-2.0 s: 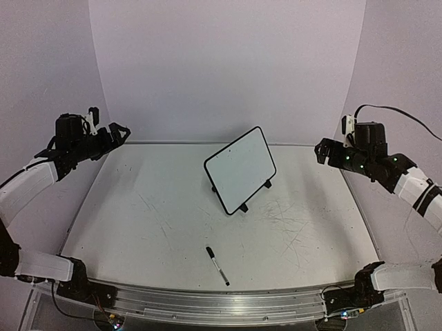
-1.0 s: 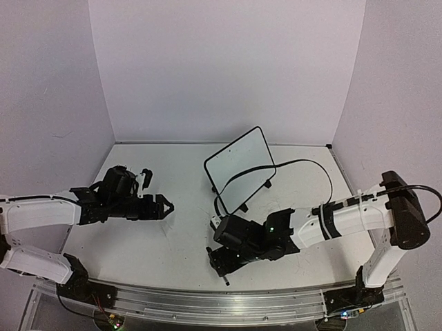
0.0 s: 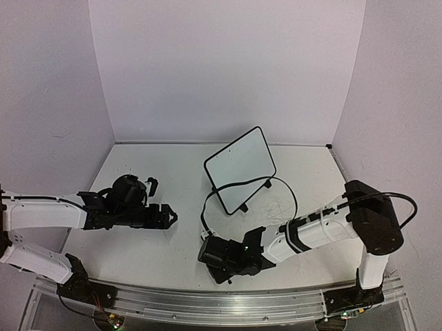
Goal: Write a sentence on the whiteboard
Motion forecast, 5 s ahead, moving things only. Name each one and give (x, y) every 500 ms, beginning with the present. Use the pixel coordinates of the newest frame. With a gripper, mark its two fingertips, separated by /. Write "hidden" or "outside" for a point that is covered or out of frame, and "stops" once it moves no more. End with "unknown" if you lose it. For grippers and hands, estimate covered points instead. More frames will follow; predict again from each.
marker pen: (220, 268) (231, 239) (238, 223) (240, 219) (240, 219) (240, 219) (230, 214) (189, 195) (155, 175) (147, 169) (139, 161)
black marker cap: hidden (217, 225) (220, 210) (221, 208) (222, 208) (221, 208) (218, 207) hidden hidden hidden hidden
left gripper: (168, 213)/(178, 217) (178, 206)/(193, 209) (215, 207)/(220, 202) (223, 210)/(226, 205) (224, 213)/(227, 210) (225, 212)/(228, 210) (216, 209)/(218, 206) (177, 192)/(178, 189) (145, 174)/(147, 171) (137, 168)/(139, 166) (128, 162)/(129, 160)
right gripper: (218, 274)/(216, 268) (230, 239)/(231, 236) (234, 222)/(235, 218) (235, 219)/(237, 214) (236, 219)/(237, 214) (236, 219)/(237, 214) (232, 220)/(235, 211) (238, 215)/(239, 208) (242, 211)/(241, 205) (226, 212)/(225, 206) (204, 206)/(208, 201)

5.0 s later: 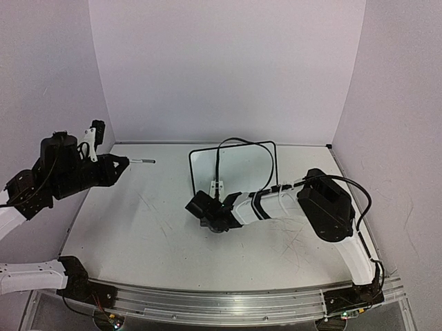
marker pen: (139, 161) (140, 161) (174, 146) (216, 128) (231, 119) (235, 119) (235, 120) (254, 129) (287, 143) (305, 151) (304, 155)
black marker cap: hidden hidden hidden (197, 128) (202, 124) (206, 125) (206, 125) hidden hidden hidden hidden
black-framed whiteboard: (233, 172) (240, 184) (241, 187) stops
left gripper: (128, 162)/(129, 160) (128, 162)/(130, 160) (159, 149)/(159, 146) (196, 133)/(196, 130) (209, 126)/(209, 122) (213, 126)/(212, 123) (212, 128)/(212, 124) (196, 152)/(196, 148) (171, 191)/(172, 188) (162, 218)/(163, 215) (166, 216)/(167, 213)
right gripper: (204, 206)/(208, 201) (215, 220)/(218, 216) (218, 192)/(220, 189) (220, 154)/(221, 151) (226, 128)/(228, 125) (220, 126)/(222, 122) (215, 123)/(219, 118) (237, 132)/(240, 128) (276, 146)/(278, 142) (296, 155)/(297, 151) (295, 159)/(295, 155)

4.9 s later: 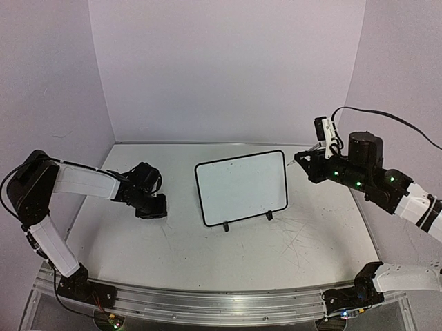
marker pen: (305, 154) (303, 158) (305, 155) (309, 154) (314, 148) (281, 147) (226, 152) (214, 158) stops
left gripper: (166, 216)/(166, 213) (165, 217)/(168, 214) (166, 199)/(170, 196) (154, 181)/(164, 183) (155, 172)/(171, 177) (182, 187)/(188, 184) (199, 188)/(200, 185) (201, 190)/(202, 187) (203, 194)/(203, 191) (204, 198)/(204, 195) (203, 198)/(203, 196)
right gripper: (295, 158)/(296, 154) (294, 161)/(294, 158) (295, 161)/(296, 158) (300, 158)/(301, 154) (305, 150)/(306, 147) (272, 151)/(274, 147) (217, 158)/(219, 155) (204, 166)/(206, 163) stops

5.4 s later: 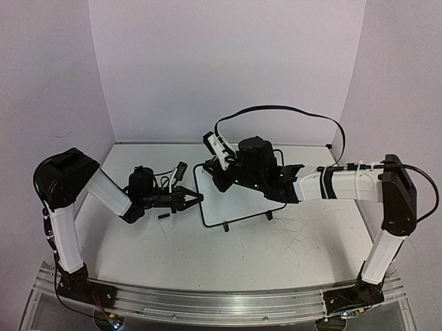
marker pen: (214, 160) (213, 161) (212, 162) (213, 162) (220, 160) (219, 160) (219, 160) (218, 161) (218, 164) (219, 169) (219, 172)
right gripper: (203, 167)/(205, 163) (202, 167)/(204, 163) (201, 168)/(203, 165) (203, 167)/(206, 164) (209, 166)/(211, 163) (209, 166)/(211, 163) (208, 166)/(210, 163) (208, 167)/(210, 164) (208, 170)/(210, 166) (209, 175)/(211, 172) (209, 179)/(211, 175)

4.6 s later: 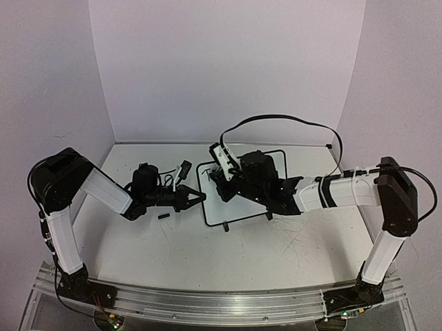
marker pen: (219, 170) (219, 172) (222, 169) (224, 167) (226, 165) (226, 166) (224, 167) (223, 170) (227, 171) (228, 168) (231, 169)
right gripper: (209, 176)/(211, 172) (209, 179)/(211, 176) (212, 176)/(214, 173) (214, 173)/(217, 170) (217, 171)/(219, 168) (217, 172)/(219, 168) (215, 173)/(217, 170) (214, 177)/(216, 174) (218, 177)/(220, 173) stops

